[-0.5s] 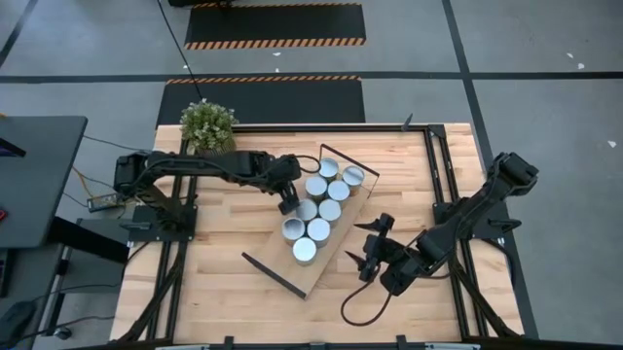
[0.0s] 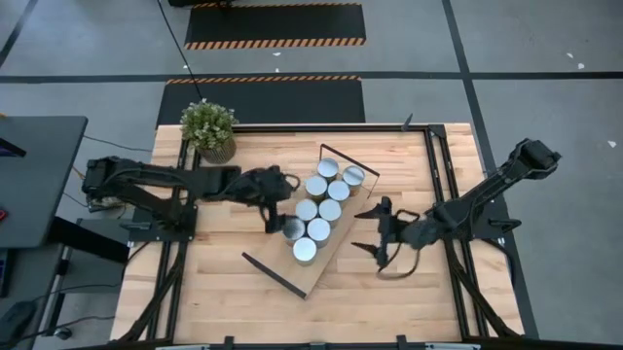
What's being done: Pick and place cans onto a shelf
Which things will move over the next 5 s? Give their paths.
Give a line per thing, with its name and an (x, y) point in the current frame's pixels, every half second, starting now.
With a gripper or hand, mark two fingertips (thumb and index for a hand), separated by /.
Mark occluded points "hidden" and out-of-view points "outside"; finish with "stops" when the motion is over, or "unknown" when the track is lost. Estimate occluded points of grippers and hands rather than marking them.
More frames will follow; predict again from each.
human hand: outside outside outside outside outside outside outside outside (1, 335)/(15, 318) (0, 312)/(16, 299) (0, 313)/(18, 299)
robot's left gripper: (296, 190)/(299, 216) (275, 183)/(274, 210) (255, 183)/(252, 211) (242, 180)/(241, 206) (233, 177)/(234, 203) (237, 182)/(236, 208) (239, 190)/(234, 216) stops
robot's right gripper: (350, 243)/(354, 216) (370, 212)/(371, 186) (382, 196)/(382, 171) (390, 187)/(390, 163) (388, 181)/(391, 160) (392, 167)/(399, 149) stops

